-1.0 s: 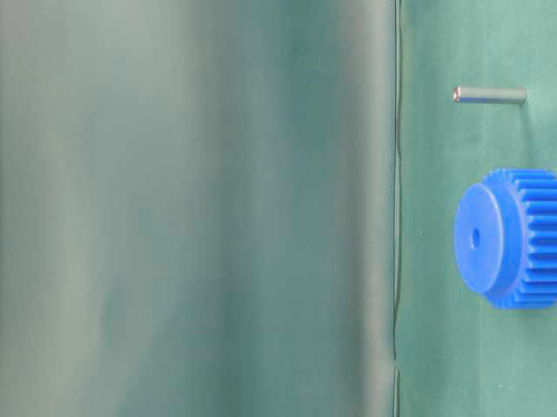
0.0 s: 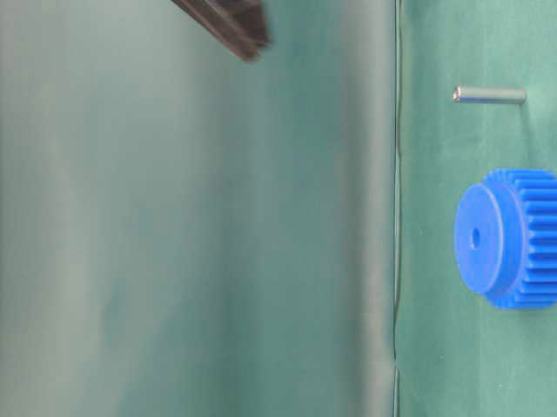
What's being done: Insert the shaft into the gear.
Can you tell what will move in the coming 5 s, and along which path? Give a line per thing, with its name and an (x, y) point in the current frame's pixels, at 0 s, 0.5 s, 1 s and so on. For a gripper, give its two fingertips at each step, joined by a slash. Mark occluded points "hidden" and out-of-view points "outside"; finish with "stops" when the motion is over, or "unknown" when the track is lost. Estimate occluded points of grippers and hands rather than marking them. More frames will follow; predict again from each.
silver metal shaft: (490, 96) (490, 96) (490, 96) (472, 98) (419, 98) (346, 114) (356, 206) (401, 229) (454, 237) (483, 236) (491, 239)
black robot gripper: (265, 43)/(252, 58) (416, 82)/(385, 90) (475, 96)/(448, 99) (453, 94)/(438, 94) (398, 92)/(386, 93) (326, 107)/(316, 109) (334, 200)/(326, 201) (378, 225)/(370, 226) (434, 234)/(425, 234) (466, 231)/(455, 231) (474, 236)/(464, 236)

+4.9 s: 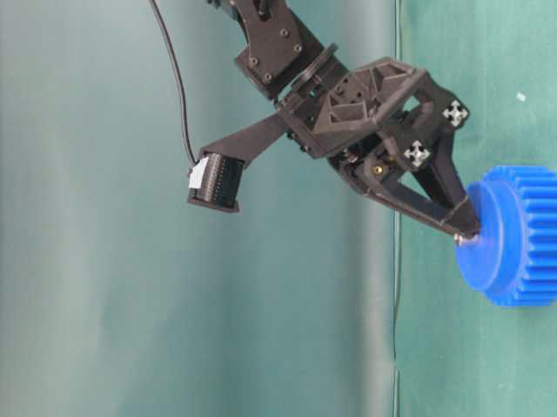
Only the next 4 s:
silver metal shaft: (491, 236) (490, 252) (495, 252) stops
blue plastic gear: (513, 236) (512, 252) stops
black robot gripper: (474, 234)/(464, 234) (473, 249)/(462, 249) (479, 247)/(455, 240) (337, 225)/(331, 227) (212, 57)/(204, 79) outside outside outside outside

